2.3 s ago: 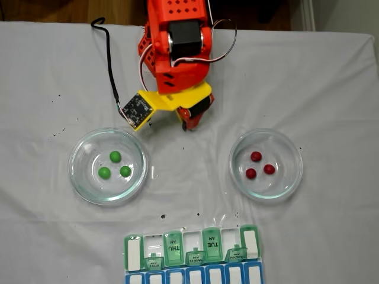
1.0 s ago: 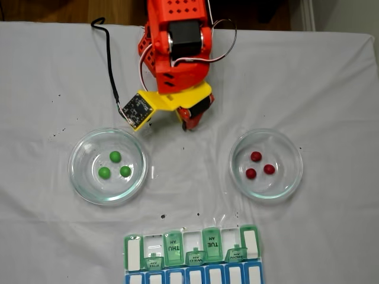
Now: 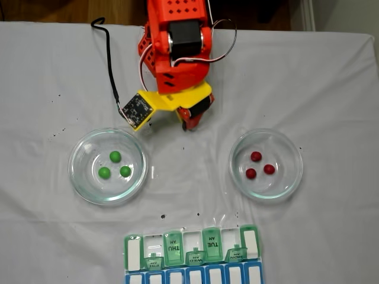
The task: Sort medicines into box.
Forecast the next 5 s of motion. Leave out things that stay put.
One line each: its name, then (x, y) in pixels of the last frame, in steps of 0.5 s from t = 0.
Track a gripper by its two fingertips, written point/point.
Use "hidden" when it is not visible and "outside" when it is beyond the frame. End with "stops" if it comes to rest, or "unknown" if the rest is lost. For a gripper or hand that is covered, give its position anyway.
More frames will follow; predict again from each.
gripper: (180, 122)/(180, 122) (180, 122)/(180, 122) (180, 122)/(180, 122) (181, 127)/(181, 127) (219, 139)/(219, 139) (257, 139)/(257, 139) (270, 151)/(270, 151) (265, 152)/(266, 153) (264, 155)/(275, 166) (258, 150)/(271, 164) (260, 154)/(275, 170)

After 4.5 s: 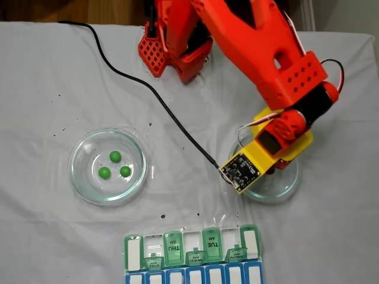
red pill: hidden hidden hidden hidden hidden (250, 149) (252, 149) (257, 149) (260, 149) (259, 149) hidden
clear glass bowl: (265, 165) (265, 165) (265, 165) (265, 165) (265, 164) (265, 163) (266, 162) (267, 160) (269, 158) (268, 158) (266, 163)
gripper: (258, 150)/(271, 164) (260, 154)/(275, 170) (262, 160)/(274, 173) (260, 161)/(270, 172) (261, 155)/(273, 166) (258, 141)/(270, 153) (257, 136)/(270, 149) (262, 127)/(275, 140) (261, 128)/(272, 138) (263, 130)/(268, 134) (269, 150)/(274, 156)

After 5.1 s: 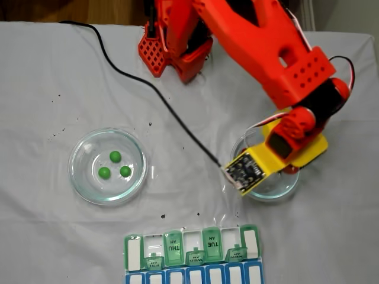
gripper: (271, 159)/(276, 165) (257, 202)/(261, 210) (232, 227)/(235, 234) (232, 243)/(236, 254) (232, 235)/(237, 247) (247, 176)/(247, 176) (252, 156)/(259, 166) (247, 139)/(257, 153) (244, 132)/(254, 146) (246, 127)/(255, 139) (251, 125)/(260, 137)

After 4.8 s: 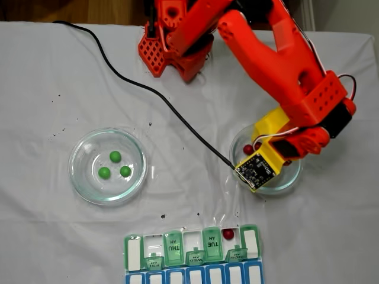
red pill: (259, 147) (260, 148) (260, 148) (261, 150) hidden hidden hidden hidden hidden (189, 238) (189, 238)
gripper: (250, 126)/(260, 138) (249, 125)/(255, 132) (248, 125)/(252, 129) (254, 134)/(258, 139) (267, 179)/(271, 185) (222, 222)/(226, 229) (194, 235)/(196, 243) (197, 253)/(199, 261) (194, 251)/(197, 259) (190, 245)/(202, 273) (223, 202)/(223, 203)

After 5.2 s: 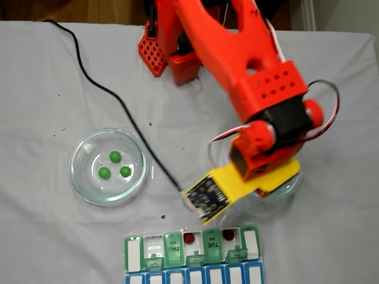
gripper: (246, 181)/(247, 181) (248, 158)/(248, 158) (251, 159)/(256, 160) (239, 150)/(253, 150) (236, 149)/(245, 148) (240, 146)/(246, 146) (263, 171)/(269, 175) (197, 230)/(202, 236) (150, 224)/(153, 231) (145, 240)/(147, 247) (150, 250)/(153, 257)

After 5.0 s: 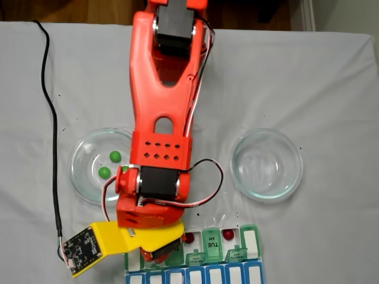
gripper: (150, 250)/(153, 257) (152, 249)/(162, 270) (145, 215)/(145, 216) (124, 172)/(124, 172) (111, 171)/(111, 172) (116, 171)/(120, 182) (122, 168)/(129, 181) (125, 162)/(133, 174) (126, 160)/(134, 172) (119, 167)/(128, 179) (109, 168)/(119, 180)

